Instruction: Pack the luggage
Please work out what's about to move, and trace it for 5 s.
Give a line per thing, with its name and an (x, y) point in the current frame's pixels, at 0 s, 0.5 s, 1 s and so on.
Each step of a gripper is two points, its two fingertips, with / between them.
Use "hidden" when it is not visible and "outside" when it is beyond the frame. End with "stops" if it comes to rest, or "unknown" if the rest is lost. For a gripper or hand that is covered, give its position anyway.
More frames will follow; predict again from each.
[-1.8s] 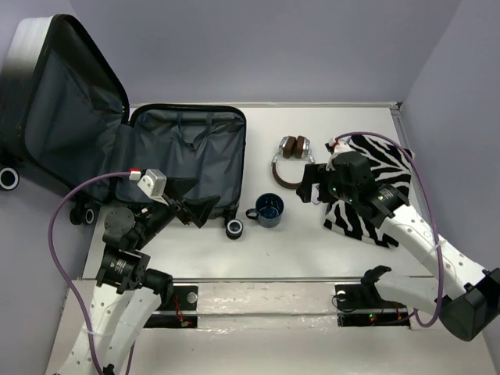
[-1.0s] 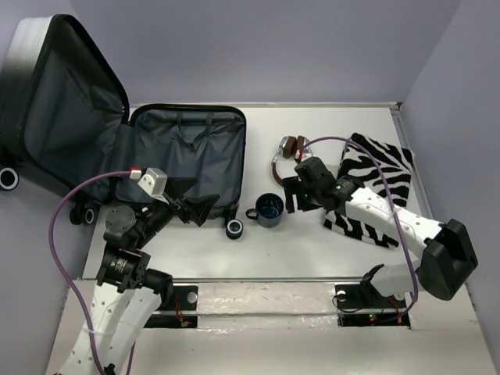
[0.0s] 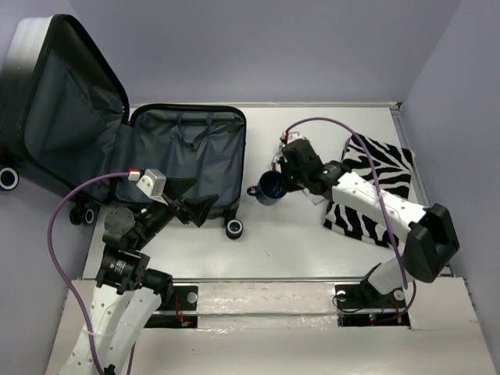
blue mug: (270, 188) (216, 138) (195, 159) (181, 175) (182, 181) stops
brown headphones: (293, 161) (293, 161) (293, 161) (293, 161) (293, 161) (293, 161) (295, 160) (284, 127) (204, 125) (208, 152) (208, 152)
robot's left gripper: (196, 178)/(217, 193) (189, 175)/(212, 187) (185, 174)/(209, 185) (184, 174)/(208, 185) (175, 175)/(201, 184) (176, 176)/(201, 185) (178, 175)/(203, 185) (176, 175)/(201, 183) (164, 174)/(190, 176) (165, 174)/(191, 177) (202, 172)/(208, 175)
robot's right gripper: (282, 181)/(283, 181) (225, 132)/(225, 132) (200, 143)/(201, 143) (187, 169)/(196, 164) (200, 151)/(212, 146) (278, 170)/(295, 166) (277, 175)/(278, 175) (263, 132)/(263, 132) (186, 139)/(187, 139) (204, 142)/(221, 132) (381, 147)/(393, 156)

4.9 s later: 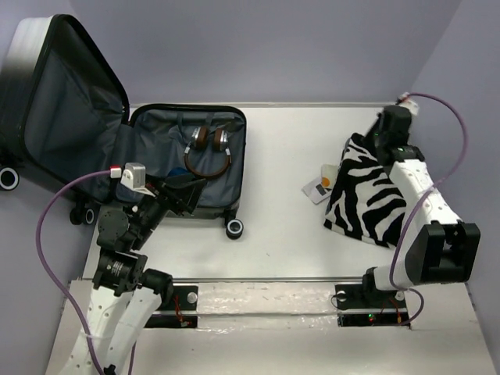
zebra-striped towel: (370, 190) (364, 189) (358, 188) (350, 190) (347, 191) (345, 191) (345, 191) (345, 191) (347, 188) (345, 174) (283, 141)
clear packet with dark squares: (324, 185) (320, 183) (316, 182) (305, 176) stops
robot's left gripper: (193, 172)/(206, 177) (265, 202)/(276, 208) (289, 216)/(310, 225) (284, 208)/(306, 214) (281, 208)/(302, 207) (288, 203)/(300, 201) (292, 202)/(294, 202) (292, 202)/(294, 202) (295, 198)/(297, 198) (306, 172)/(308, 172) (253, 124)/(255, 123)
robot's right gripper: (363, 132)/(366, 134) (405, 177)/(415, 193) (384, 196)/(388, 201) (354, 196)/(365, 212) (360, 192)/(374, 211) (364, 192)/(377, 211) (392, 181)/(402, 200) (395, 172)/(400, 183) (394, 174)/(394, 174) (392, 130)/(392, 130) (337, 88)/(337, 88)

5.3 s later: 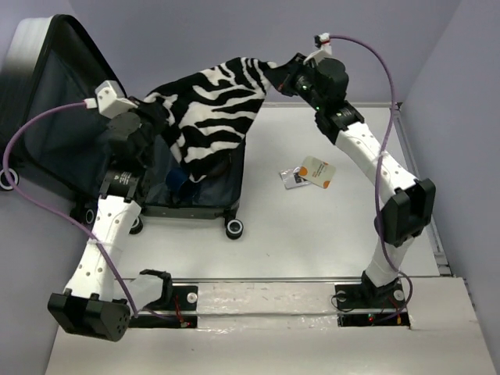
zebra-striped towel: (208, 114) (187, 157) stops
robot's left gripper: (155, 104)/(157, 103) (127, 159)/(142, 144) (140, 139)/(164, 125) (156, 162)/(182, 155) (160, 166)/(186, 161) (161, 167)/(187, 162) (161, 167)/(187, 162) (161, 167)/(187, 162) (161, 167)/(187, 162) (162, 167)/(188, 163) (200, 158)/(215, 155)
robot's right gripper: (266, 71)/(266, 71) (229, 132)/(238, 133) (242, 120)/(254, 119) (238, 127)/(238, 127) (216, 146)/(227, 141) (229, 118)/(229, 118) (214, 134)/(214, 134) (210, 145)/(210, 145) (230, 137)/(230, 137) (224, 132)/(230, 130) (266, 116)/(266, 116)

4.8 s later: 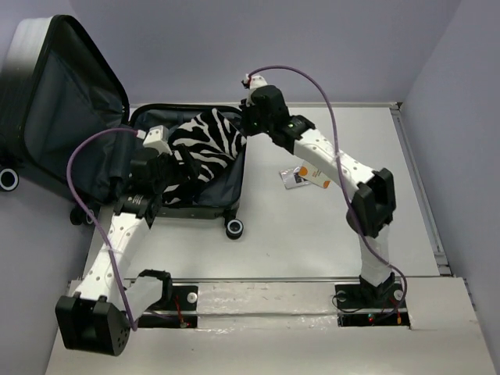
white sachet with orange dots: (317, 172) (317, 172) (317, 172) (317, 172) (317, 172) (316, 172) (310, 174) (305, 179) (298, 192) (300, 199) (300, 199)
robot's left gripper: (179, 167)/(200, 163) (234, 145)/(234, 145) (242, 140)/(242, 140) (234, 140)/(236, 139) (219, 125)/(240, 119) (198, 135)/(223, 135) (187, 158)/(213, 161) (184, 157)/(210, 160) (186, 158)/(212, 160) stops
robot's right gripper: (243, 122)/(243, 122) (295, 138)/(295, 138) (299, 154)/(299, 154) (297, 157)/(297, 157) (316, 160)/(337, 164) (321, 170)/(343, 176) (319, 166)/(327, 169) (322, 173)/(322, 173) (312, 183)/(312, 183) (314, 162)/(314, 162) (290, 195)/(311, 194)

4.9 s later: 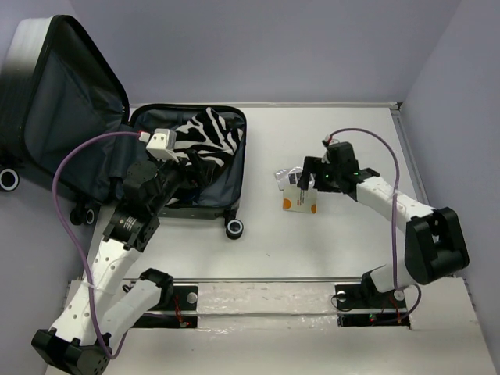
white sachet with orange dots: (300, 199) hidden hidden hidden hidden (276, 214) stops
robot's left gripper: (188, 158)/(214, 161) (188, 158)/(214, 161) (188, 158)/(214, 161) (188, 158)/(214, 161) (190, 159)/(215, 162) (208, 164)/(231, 169) (200, 161)/(224, 165) (236, 184)/(256, 192) (252, 221)/(272, 226) (256, 220)/(276, 224) (259, 218)/(276, 221)
robot's right gripper: (298, 184)/(319, 186) (280, 210)/(299, 201) (286, 205)/(296, 199) (295, 202)/(297, 200) (296, 199)/(296, 199) (294, 185)/(294, 185) (273, 156)/(276, 156) (283, 201)/(301, 197) (281, 201)/(295, 199) (282, 201)/(292, 199) (278, 201)/(287, 200)

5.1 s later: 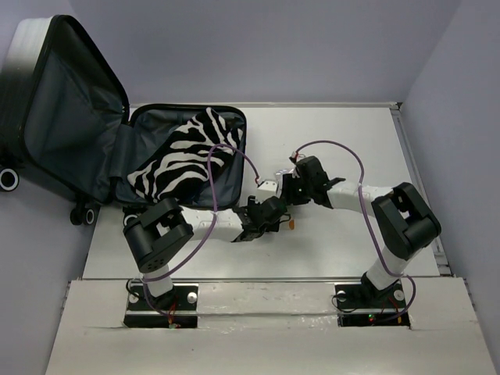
white sachet with orange dots: (277, 215) (282, 218) (282, 218) (282, 219) (282, 213) (242, 153) (209, 155) (218, 162) stops
robot's left gripper: (260, 217)/(275, 220) (264, 217)/(272, 218) (266, 218)/(272, 219) (267, 219)/(267, 219) (267, 210)/(267, 210) (207, 166)/(221, 166) (161, 176)/(183, 172) (167, 177)/(191, 175) (169, 177)/(193, 176) stops
robot's right gripper: (278, 202)/(286, 201) (283, 204)/(299, 204) (288, 210)/(302, 211) (281, 214)/(287, 215) (286, 207)/(286, 207) (248, 147)/(248, 147) (191, 152)/(208, 151) (268, 150)/(283, 148) (282, 183)/(295, 180) (287, 193)/(299, 198) (284, 182)/(289, 188)

